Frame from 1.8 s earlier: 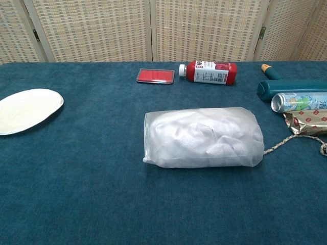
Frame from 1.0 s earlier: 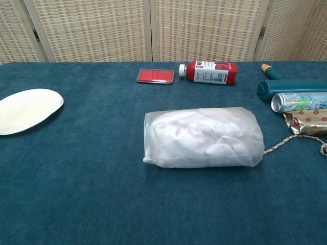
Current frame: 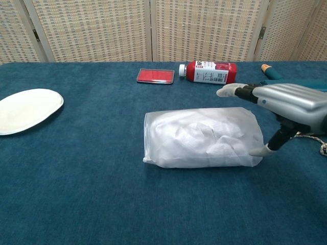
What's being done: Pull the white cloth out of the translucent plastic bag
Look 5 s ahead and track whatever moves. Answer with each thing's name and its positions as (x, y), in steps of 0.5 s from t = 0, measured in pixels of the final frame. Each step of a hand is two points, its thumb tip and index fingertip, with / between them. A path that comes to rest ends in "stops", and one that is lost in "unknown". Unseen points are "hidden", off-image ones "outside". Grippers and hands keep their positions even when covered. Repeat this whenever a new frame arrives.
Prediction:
translucent plastic bag: (203, 138) (204, 137) (202, 136) (197, 138) (196, 136) (199, 110) (197, 73) (189, 48) (180, 39) (169, 38) (156, 38)
white cloth: (202, 138) (203, 137) (202, 137) (197, 138) (195, 136) (197, 110) (194, 72) (184, 47) (175, 38) (164, 37) (152, 37)
left robot hand: outside outside outside outside outside outside (4, 51)/(0, 15) (26, 52)/(33, 13) (35, 36)/(43, 2) (46, 26)/(51, 0) (57, 26)/(61, 0)
right robot hand: (249, 153)/(217, 93) (246, 145)/(216, 91) (240, 140)/(212, 91) (228, 148)/(199, 104) (221, 142)/(203, 114) (225, 114)/(210, 87) (229, 83)/(216, 49) (228, 60)/(213, 18) (222, 51)/(208, 7) (213, 51)/(199, 7) (203, 52)/(189, 8)

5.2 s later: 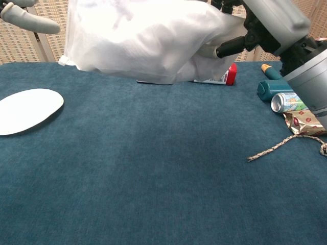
translucent plastic bag: (150, 39) (144, 39) (144, 39) (142, 40) (151, 43) (171, 50) (190, 62) (186, 104) (186, 116) (187, 123) (184, 131)
white cloth: (147, 37) (142, 37) (139, 37) (137, 37) (140, 39) (142, 43) (147, 55) (151, 95) (153, 110) (155, 116) (155, 123)
left robot hand: (60, 29)/(64, 0) (75, 33)/(78, 0) (82, 12)/(84, 0) (78, 6)/(82, 0) (71, 6)/(72, 0) (60, 12)/(64, 0) (71, 37)/(73, 18) (87, 72)/(90, 52) (90, 92)/(94, 71) (91, 96)/(96, 75) (92, 98)/(97, 78)
right robot hand: (198, 51)/(185, 8) (192, 50)/(179, 9) (189, 50)/(176, 9) (188, 54)/(175, 11) (195, 59)/(183, 18) (211, 67)/(199, 31) (225, 81)/(216, 48) (227, 99)/(200, 28) (231, 104)/(205, 34) (234, 112)/(207, 44) (235, 130)/(203, 65)

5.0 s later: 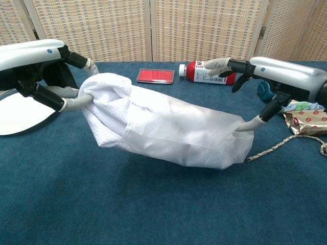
translucent plastic bag: (184, 131) (185, 134) (183, 140) (183, 139) (181, 135) (184, 137) (216, 137) (249, 121) (266, 107) (268, 111) (259, 115)
white cloth: (155, 123) (153, 125) (152, 130) (151, 129) (148, 128) (147, 129) (136, 128) (121, 132) (117, 129) (119, 132) (125, 141)
left robot hand: (92, 98)/(97, 78) (91, 100)/(97, 80) (93, 102)/(98, 82) (94, 103)/(99, 83) (93, 104)/(97, 84) (90, 106)/(95, 86) (68, 103)/(72, 86) (53, 98)/(57, 83) (41, 86)/(46, 73) (35, 85)/(40, 72) (22, 92)/(34, 60)
right robot hand: (235, 130)/(203, 65) (246, 138)/(212, 80) (256, 148)/(224, 106) (248, 146)/(219, 111) (235, 140)/(211, 120) (236, 139)/(220, 124) (267, 121)/(254, 110) (304, 101)/(290, 87) (322, 86)/(308, 71) (326, 88)/(307, 68) (326, 84)/(304, 48)

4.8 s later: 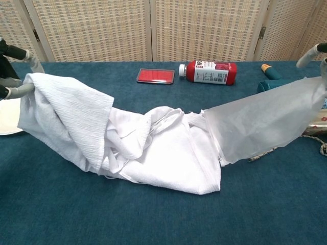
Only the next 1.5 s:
translucent plastic bag: (266, 119) (250, 108) stops
white cloth: (122, 137) (130, 146) stops
left robot hand: (34, 87)/(41, 74) (4, 100)/(23, 38) outside outside
right robot hand: (326, 94)/(297, 66) (326, 69)/(313, 21) outside outside

